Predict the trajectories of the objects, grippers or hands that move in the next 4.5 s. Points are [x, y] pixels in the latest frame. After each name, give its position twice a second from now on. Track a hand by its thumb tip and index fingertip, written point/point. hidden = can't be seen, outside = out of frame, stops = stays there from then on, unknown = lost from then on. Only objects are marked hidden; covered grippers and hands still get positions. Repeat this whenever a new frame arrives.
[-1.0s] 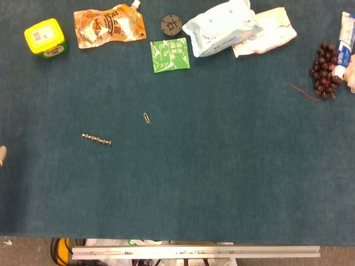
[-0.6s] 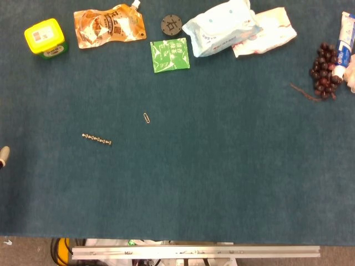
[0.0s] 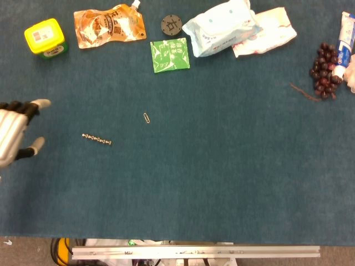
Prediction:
small metal beaded rod: [97, 139] [97, 139] [97, 139] [97, 139] [97, 139] [97, 139] [97, 139] [100, 137] [106, 127] [127, 117]
five-fingered robot hand: [42, 140]/[49, 103] [72, 135]/[75, 121] [80, 141]/[84, 129] [86, 143]/[87, 134] [88, 142]/[90, 132] [90, 140]/[90, 134] [90, 140]/[90, 135] [93, 139]/[93, 134] [97, 128]/[96, 124] [118, 117]/[119, 112]

